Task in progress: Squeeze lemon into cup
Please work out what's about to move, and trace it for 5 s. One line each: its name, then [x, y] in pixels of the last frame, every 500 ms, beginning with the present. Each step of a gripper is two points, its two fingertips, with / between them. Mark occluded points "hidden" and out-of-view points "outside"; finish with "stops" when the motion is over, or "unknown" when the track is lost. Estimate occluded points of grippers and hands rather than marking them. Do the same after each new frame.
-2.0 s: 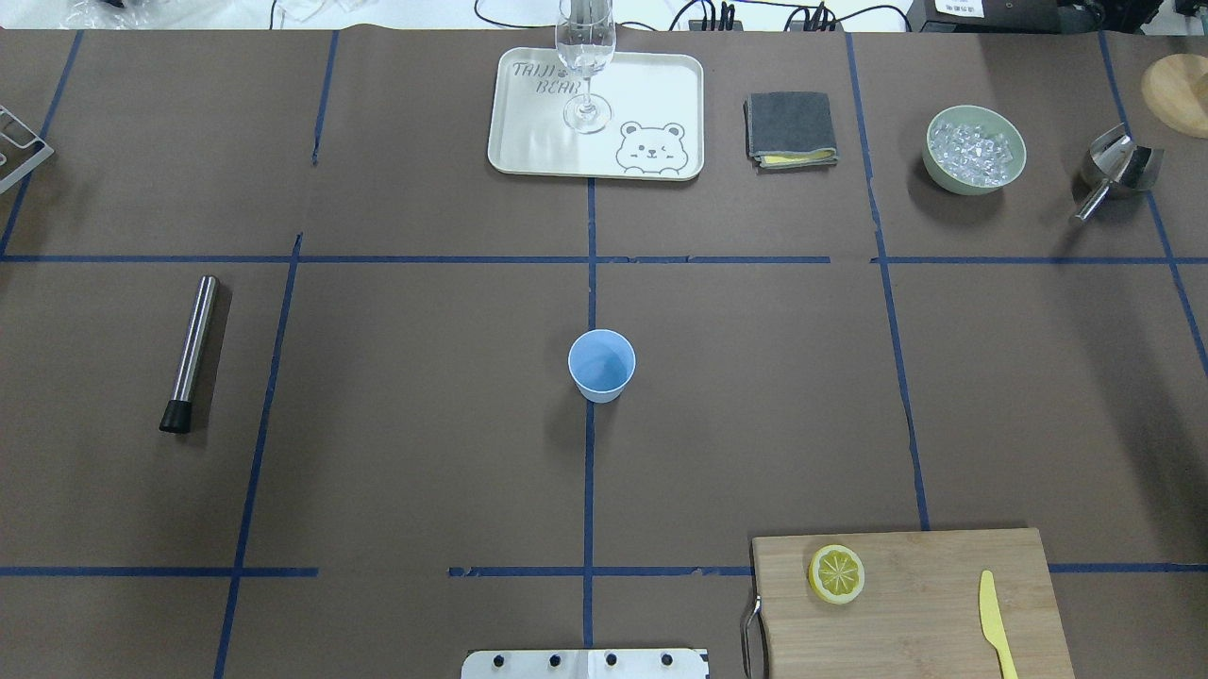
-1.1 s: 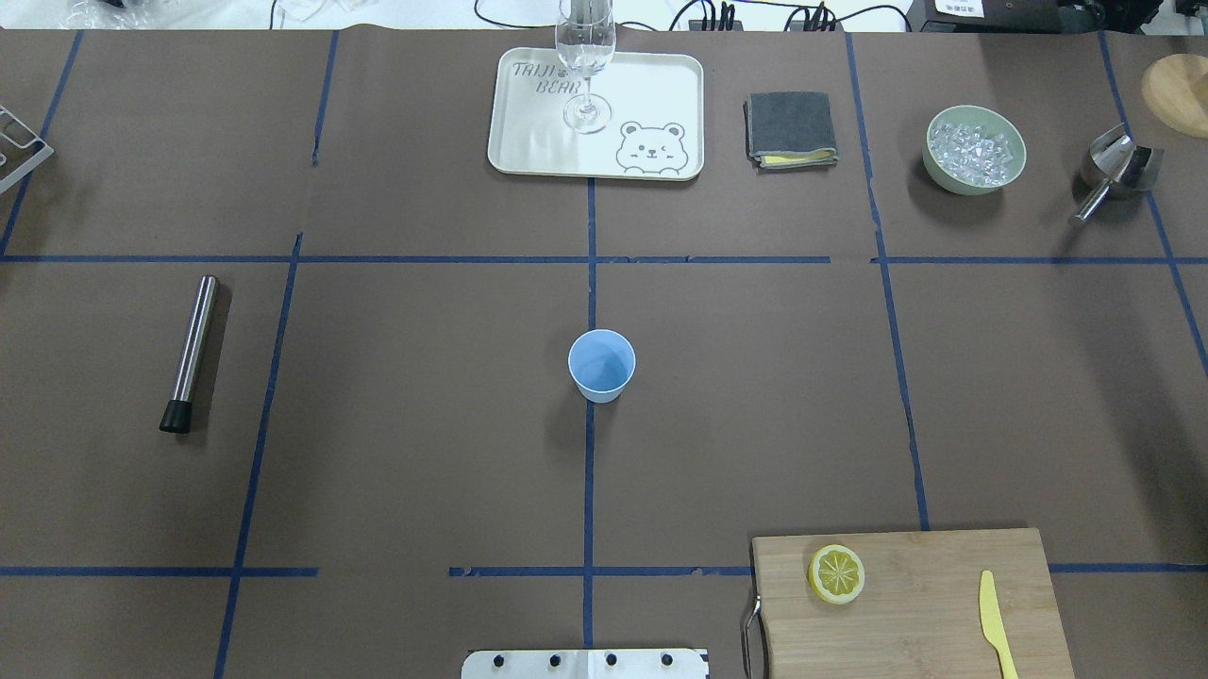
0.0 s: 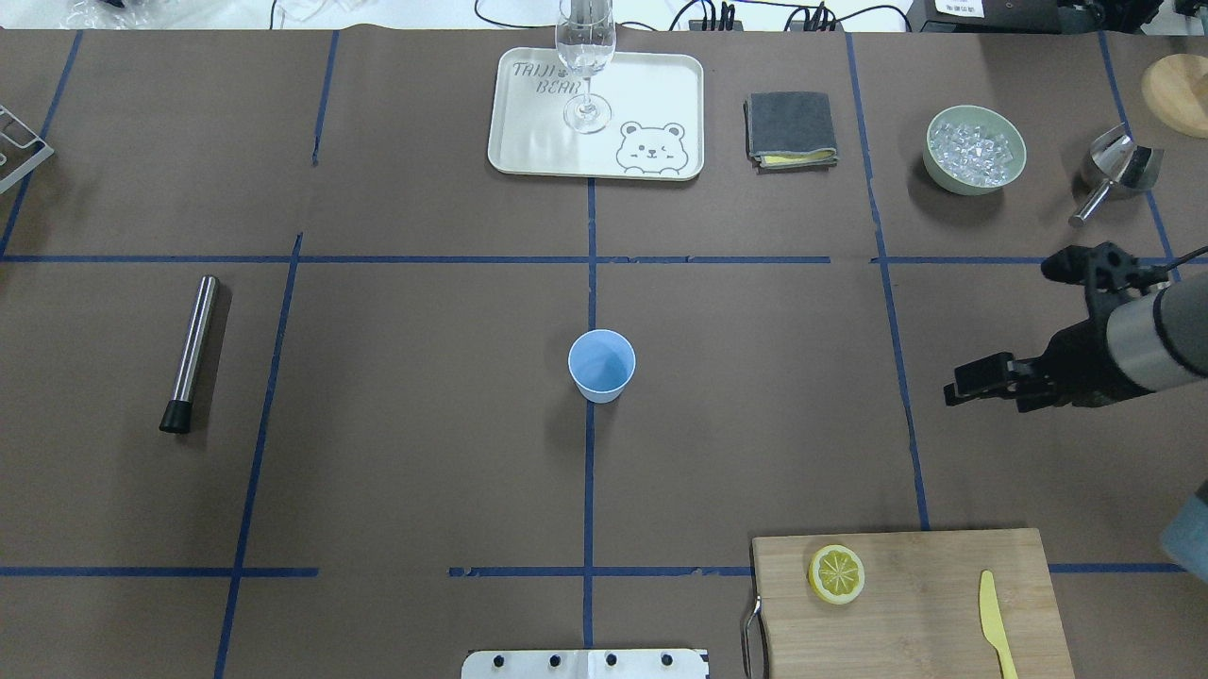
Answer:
lemon slice: [836, 572] [836, 572] [836, 572] [836, 572] [836, 572] [836, 572] [836, 572] [838, 560] [837, 539] [816, 510] [770, 473]
robot's right gripper: [946, 400]/[1013, 406] [829, 521]/[902, 530] [825, 575]/[902, 584] [812, 588]/[888, 596] [808, 583]/[883, 591] [807, 576]/[878, 584] [812, 572]/[867, 578] [815, 557]/[864, 564] [818, 541]/[859, 547] [812, 512]/[853, 520] [746, 469]/[789, 480]

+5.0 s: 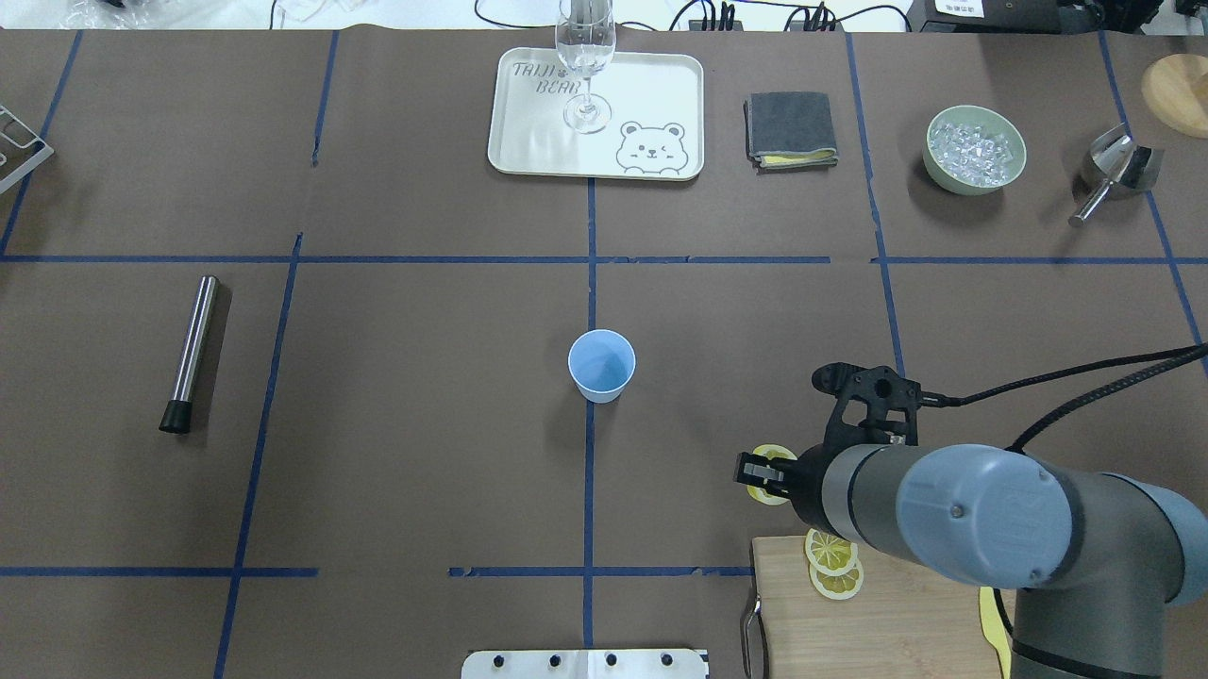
lemon slice: [770, 473] [668, 388] hidden hidden [602, 372] stops
robot's left gripper: outside outside outside outside outside outside outside [85, 308]/[144, 321] [141, 302]/[200, 313] [167, 322]/[222, 329] [192, 334]/[221, 337]
robot's right gripper: [746, 469]/[789, 480] [645, 381]/[688, 395] [588, 334]/[632, 349] [586, 342]/[632, 358] [584, 347]/[635, 364] [582, 347]/[642, 368] [707, 336]/[774, 359] [901, 318]/[975, 331] [943, 319]/[1020, 329] stops

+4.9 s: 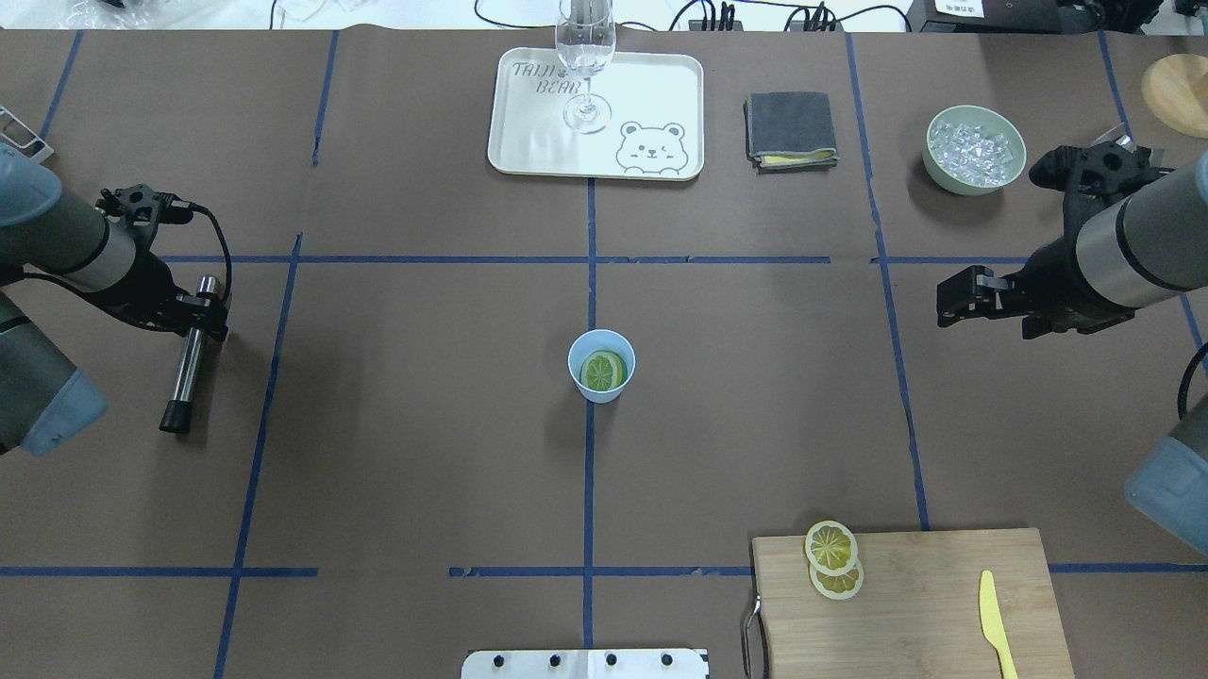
steel muddler with black tip: [191, 355] [194, 349] [251, 320] [386, 288] [500, 268] [548, 256] [585, 283] [606, 300] [608, 305] stops
robot's left gripper: [183, 331]/[227, 336] [200, 329]/[219, 331] [232, 293]/[253, 295] [403, 255]/[425, 258] [506, 222]/[532, 226] [536, 223]/[563, 230] [573, 263]/[599, 270] [602, 276]/[627, 284] [601, 281]/[626, 290] [596, 291]/[619, 299] [593, 296]/[616, 304]
robot's right gripper: [943, 319]/[1021, 329] [943, 318]/[1022, 329] [944, 312]/[1024, 324] [949, 307]/[1029, 320] [956, 301]/[1036, 315] [963, 294]/[1043, 310] [966, 290]/[1051, 307] [975, 292]/[1060, 310] stops

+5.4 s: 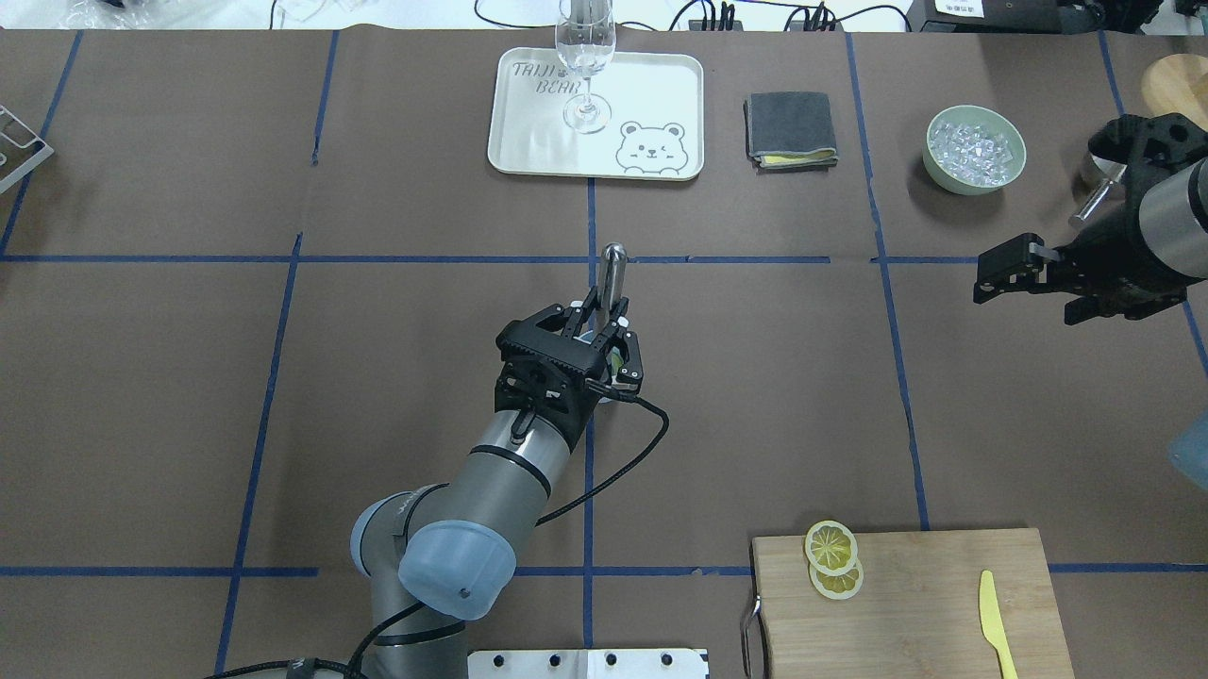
steel muddler with black tip: [610, 315] [552, 275] [494, 234] [397, 217] [267, 248] [186, 324] [157, 364] [168, 372] stops
robot's left gripper: [600, 292]/[623, 301] [612, 239]/[638, 251] [530, 176]/[557, 186] [380, 193]/[401, 204] [232, 237]/[253, 243] [153, 321]/[176, 323] [157, 353]/[179, 354] [165, 351]/[186, 352] [153, 344]/[197, 347] [10, 255]/[84, 268] outside
robot's right gripper: [979, 295]/[1064, 314] [978, 294]/[1063, 313] [980, 295]/[1065, 314] [982, 295]/[1067, 314] [1004, 289]/[1090, 306] [1058, 285]/[1145, 297] [1091, 284]/[1176, 294] [1091, 284]/[1176, 294] [1091, 283]/[1176, 293] [1137, 263]/outside outside

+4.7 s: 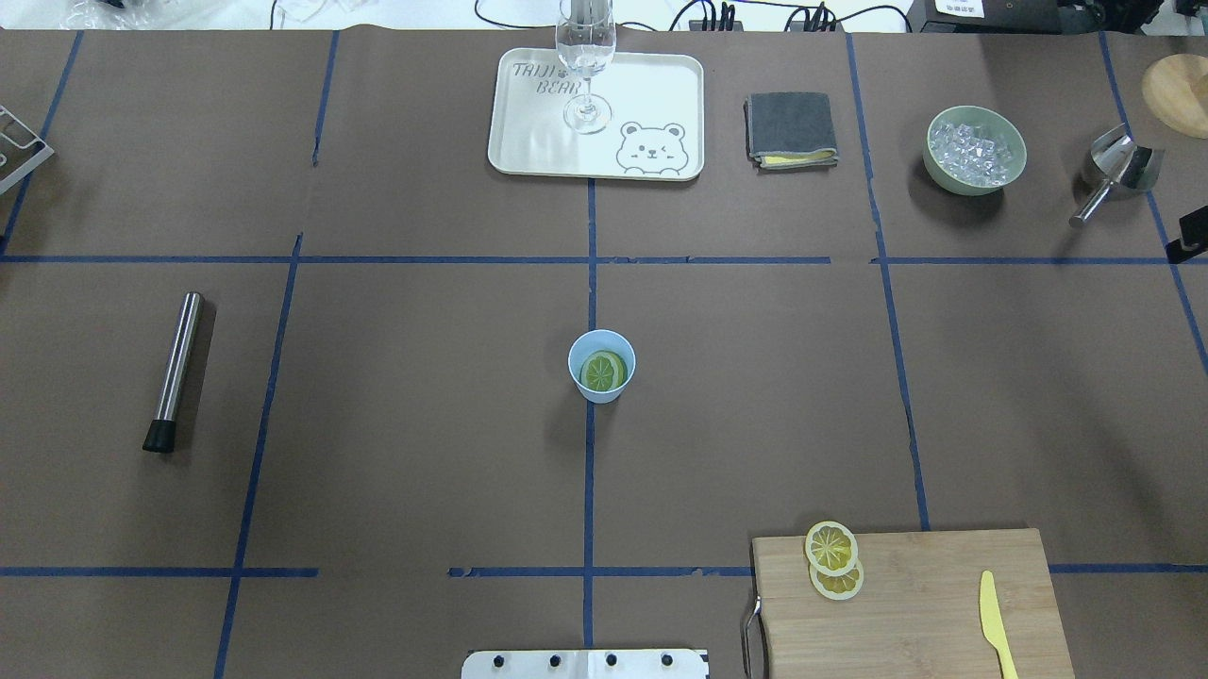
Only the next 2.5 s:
robot's right gripper: [1185, 255]/outside outside outside stops

